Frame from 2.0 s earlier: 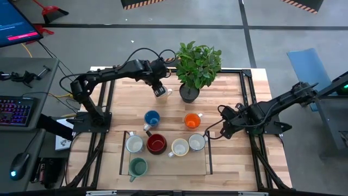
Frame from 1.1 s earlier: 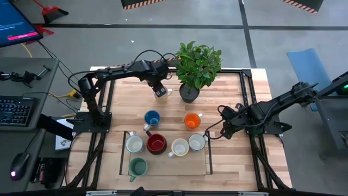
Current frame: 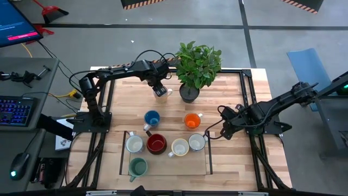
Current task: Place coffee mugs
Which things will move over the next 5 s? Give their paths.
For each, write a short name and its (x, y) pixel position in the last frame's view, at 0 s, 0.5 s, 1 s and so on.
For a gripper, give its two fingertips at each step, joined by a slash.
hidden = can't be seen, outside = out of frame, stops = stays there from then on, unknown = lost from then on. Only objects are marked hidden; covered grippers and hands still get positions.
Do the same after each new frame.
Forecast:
pale pink mug: (162, 96) (162, 96) (161, 95) (156, 91) (152, 102) (154, 136) (156, 147) (157, 158) (159, 168) stops
robot's left gripper: (155, 84)/(157, 87) (156, 87)/(158, 90) (157, 90)/(157, 91) (151, 84)/(151, 85) (147, 93)/(147, 93) (148, 126)/(148, 126) (157, 155)/(158, 155) (161, 165)/(161, 166) (157, 163)/(157, 163) stops
robot's right gripper: (224, 124)/(225, 121) (224, 124)/(225, 122) (224, 124)/(225, 122) (224, 124)/(225, 122) (221, 126)/(222, 124) (217, 129)/(219, 127) (221, 130)/(222, 128) stops

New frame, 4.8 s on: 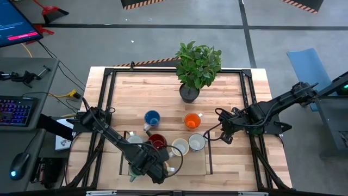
robot's left gripper: (158, 161)/(159, 161) (155, 157)/(155, 158) (154, 158)/(155, 159) (154, 156)/(155, 159) (154, 152)/(155, 156) (157, 125)/(159, 128) (160, 114)/(162, 117) (157, 115)/(160, 117) (155, 120)/(157, 122) (159, 120)/(160, 120) (174, 117)/(174, 117)

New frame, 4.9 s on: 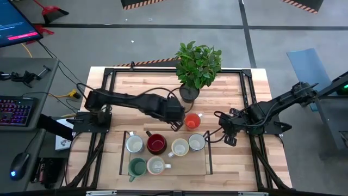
blue mug: hidden (190, 140) (189, 155) (189, 170) (186, 169) (183, 167) (182, 166) stops
robot's left gripper: (171, 116)/(171, 116) (187, 145)/(187, 145) (189, 174)/(189, 174) (191, 175)/(191, 175) (187, 175)/(187, 175) (185, 173)/(185, 173) (184, 173)/(184, 173) (185, 171)/(185, 171) (187, 172)/(187, 172) stops
robot's right gripper: (223, 132)/(224, 130) (232, 130)/(232, 127) stops

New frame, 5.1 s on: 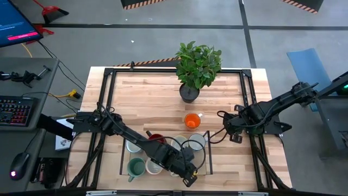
blue mug: (181, 164) (178, 162) (178, 163) (178, 164) (178, 165) (179, 166) hidden (179, 163) (181, 161) (181, 151) hidden
robot's left gripper: (187, 171)/(188, 171) (185, 167)/(185, 167) (184, 170)/(184, 170) (183, 170)/(184, 170) (183, 170)/(184, 170) (185, 170)/(186, 172) (185, 170)/(185, 170) (184, 170)/(184, 170) (186, 170)/(186, 170) (184, 158)/(184, 158) (171, 117)/(171, 117)

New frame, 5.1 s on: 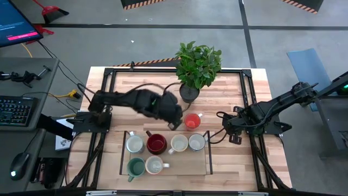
robot's left gripper: (170, 112)/(170, 112) (165, 113)/(165, 113) (153, 114)/(154, 114) (154, 116)/(155, 116) (157, 116)/(157, 116) (158, 116)/(159, 116) (159, 120)/(159, 120) stops
robot's right gripper: (230, 130)/(230, 127) (230, 130)/(230, 127) (229, 130)/(230, 127) (226, 131)/(226, 128) (225, 132)/(225, 129) stops

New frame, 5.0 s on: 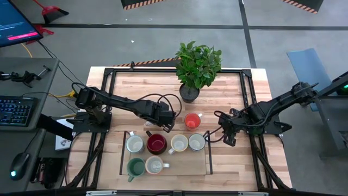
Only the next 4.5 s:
robot's left gripper: (161, 120)/(161, 120) (163, 121)/(163, 121) (164, 121)/(164, 121) (167, 119)/(168, 121) (166, 121)/(168, 122) (163, 122)/(163, 122) (161, 123)/(163, 125) (161, 121)/(163, 124) (157, 118)/(159, 121) (134, 109)/(136, 112)

